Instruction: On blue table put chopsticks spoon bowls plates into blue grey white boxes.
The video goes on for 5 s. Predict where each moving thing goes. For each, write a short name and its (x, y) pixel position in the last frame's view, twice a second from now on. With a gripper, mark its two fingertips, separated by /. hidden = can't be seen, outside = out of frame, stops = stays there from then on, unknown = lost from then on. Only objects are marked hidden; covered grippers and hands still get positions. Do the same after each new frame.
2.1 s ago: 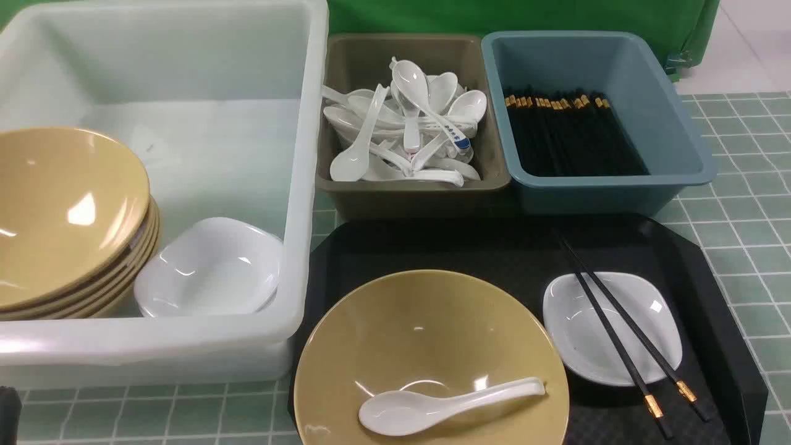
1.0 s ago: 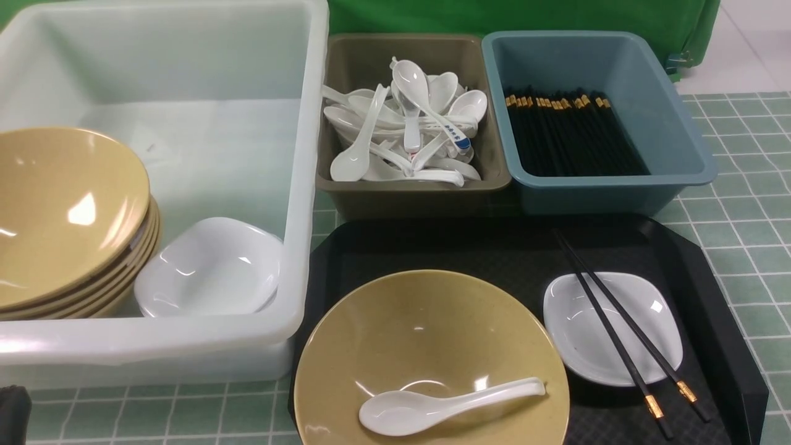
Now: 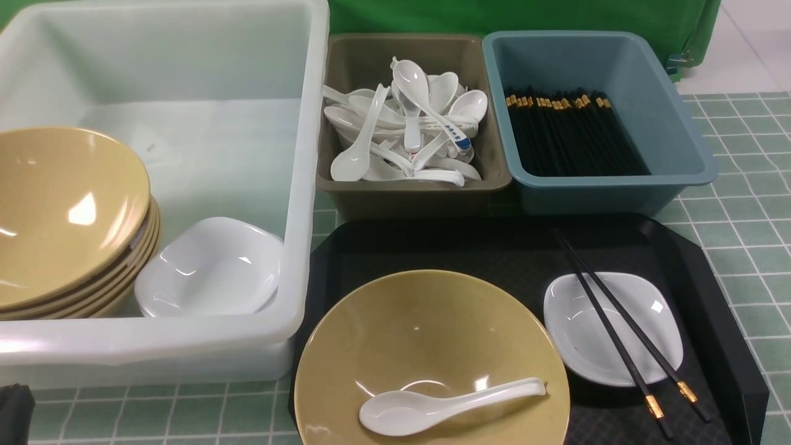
black chopstick with gold band: (614, 337) (614, 337) (614, 337) (614, 337) (614, 337) (614, 337) (616, 336) (619, 332) (633, 271) (624, 79) (592, 85)
black chopstick with gold band: (632, 325) (632, 325) (632, 325) (632, 325) (632, 325) (632, 325) (630, 327) (627, 329) (638, 270) (630, 79) (598, 86)
robot's left gripper: (20, 399)/(21, 399) (10, 389)/(11, 389) (5, 350)/(5, 350) (16, 349)/(16, 348) (12, 272)/(13, 272) (180, 261)/(180, 262) (347, 308)/(348, 309) (353, 310)/(353, 310) (381, 259)/(381, 260) outside (359, 1)/(359, 2)
robot's right gripper: outside outside outside outside outside (686, 288)/(691, 283) (607, 332)/(657, 301) (596, 334)/(625, 318) (620, 294)/(634, 287) (618, 46)/(633, 44) (587, 72)/(611, 72)

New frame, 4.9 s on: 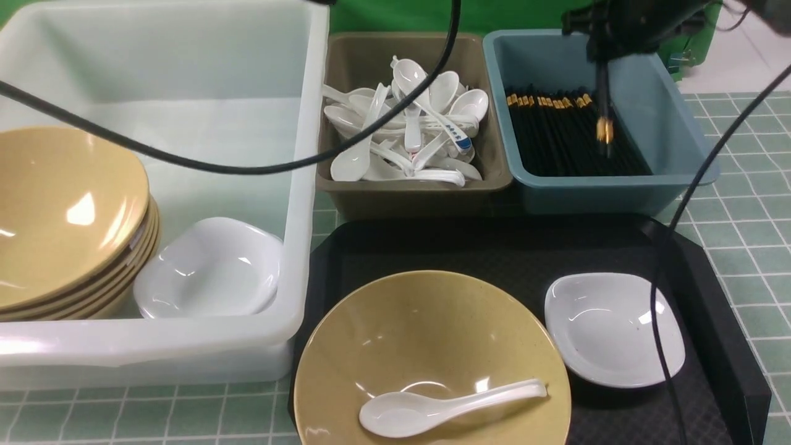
black chopstick with gold band: (601, 69) (566, 132) (566, 132) hidden (566, 132) hidden (566, 132) stops
black chopstick with gold band: (606, 70) (573, 133) (573, 133) hidden (573, 133) hidden (573, 133) stops
white soup spoon: (447, 407) (447, 407) (447, 407) (447, 407) (447, 356) (436, 181) (421, 51) (425, 99) (425, 109) stops
large tan bowl: (431, 386) (431, 386) (431, 386) (431, 386) (431, 386) (431, 386) (431, 386) (431, 386) (440, 345) (450, 294) (246, 133)
robot's left gripper: outside (249, 105)/(249, 106) (176, 282)/(177, 283) (220, 346)/(221, 347) (228, 310)/(228, 311) (222, 193)/(223, 193) (256, 156)/(256, 156) (360, 216)/(384, 232) (386, 277)/(412, 309) (416, 303)/(418, 305) (161, 60)/(162, 60)
robot's right gripper: (591, 49)/(608, 50) (543, 79)/(582, 65) (509, 312)/(518, 261) (492, 416)/(485, 367) (486, 428)/(483, 414) (482, 179)/(485, 165) (417, 62)/(451, 43) (498, 52)/(551, 13) (616, 149)/(655, 114) (609, 153)/(613, 147) (402, 48)/(404, 42)

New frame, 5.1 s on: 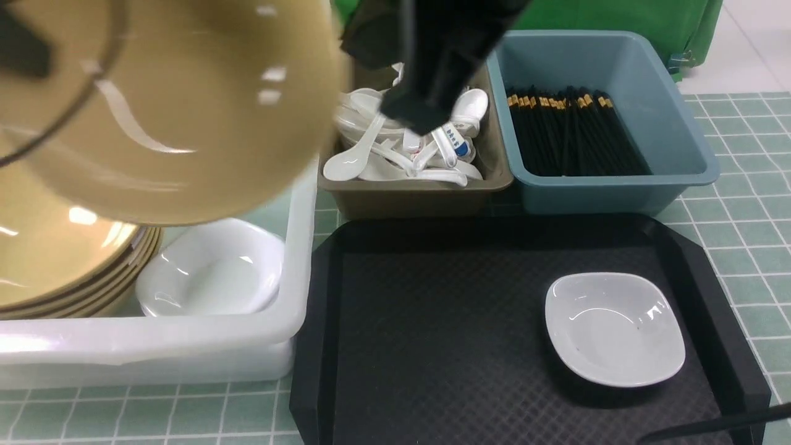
large tan bowl: (168, 82) (69, 164) (33, 203) stops
small white dish: (613, 329) (613, 329) (613, 329) (613, 329) (604, 293) (590, 233) (509, 176) (247, 178) (179, 234) (195, 249) (193, 252)
robot's left gripper: (41, 62)/(42, 62) outside outside (130, 79)/(191, 83) (507, 261)/(552, 286) (565, 302)/(584, 311) (500, 62)/(500, 63) (131, 154)/(132, 154) (147, 193)/(147, 193) (157, 183)/(185, 208) (163, 145)/(195, 173)
robot's right gripper: (360, 50)/(362, 45) (330, 67)/(332, 62) (339, 74)/(341, 68) (520, 17)/(523, 12) outside outside (734, 214)/(737, 209) (445, 216)/(447, 210) (435, 214)/(437, 207) (437, 210)/(439, 203) (442, 212)/(444, 205)

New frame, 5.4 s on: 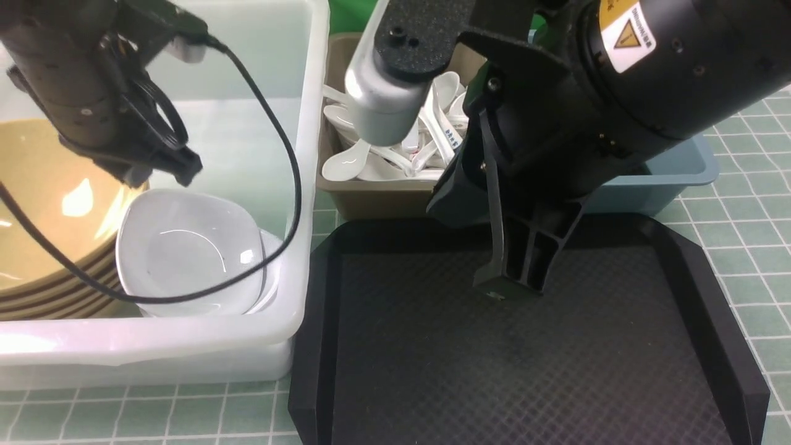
small white dish: (190, 253) (190, 255) (194, 258) (195, 260) (194, 260) (195, 260) (194, 257) (194, 258) (200, 262) (209, 268) (211, 268)
robot's left gripper: (135, 171)/(135, 171) (138, 186)/(139, 186) (127, 204)/(128, 205) (152, 219)/(153, 220) (98, 214)/(99, 214) (162, 237)/(162, 238) (92, 201)/(93, 202) (127, 224)/(168, 234) (158, 228)/(195, 238) (167, 229)/(174, 232) (121, 118)/(198, 143)
robot's right gripper: (444, 214)/(446, 207) (453, 223)/(455, 216) (452, 223)/(454, 215) (453, 224)/(455, 217) (451, 222)/(454, 215) (454, 225)/(456, 217) (459, 230)/(461, 222) stops

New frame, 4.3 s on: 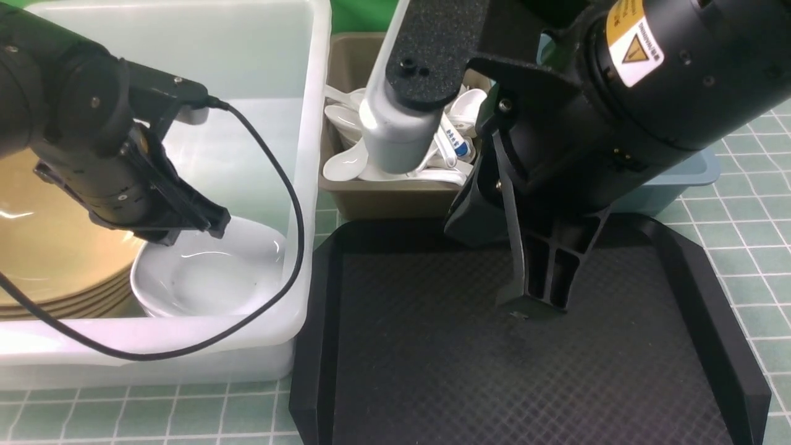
robot's left gripper: (170, 231)/(177, 233) (132, 191)/(189, 216) (161, 133)/(209, 147) (54, 220)/(55, 220) outside stops
robot's right gripper: (463, 234)/(465, 226) (462, 233)/(463, 225) (462, 233)/(463, 225) (594, 192)/(597, 185) (751, 249)/(755, 240) (745, 243)/(749, 234) (748, 241)/(752, 232) outside outside stops

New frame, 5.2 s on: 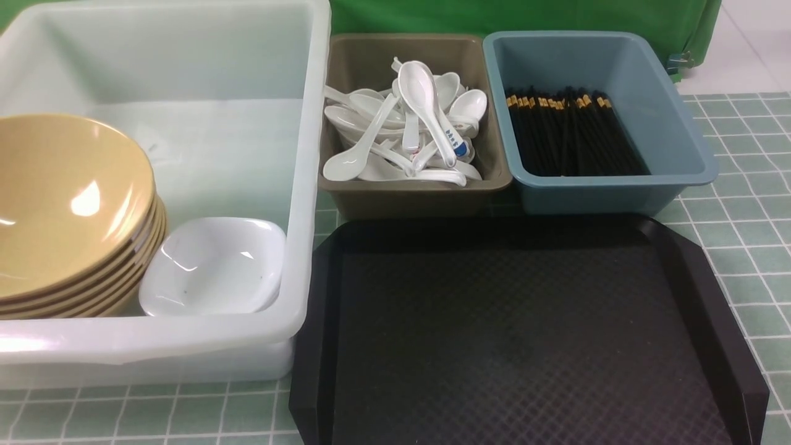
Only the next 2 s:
robot's left gripper: outside outside (46, 398)/(47, 398) stops

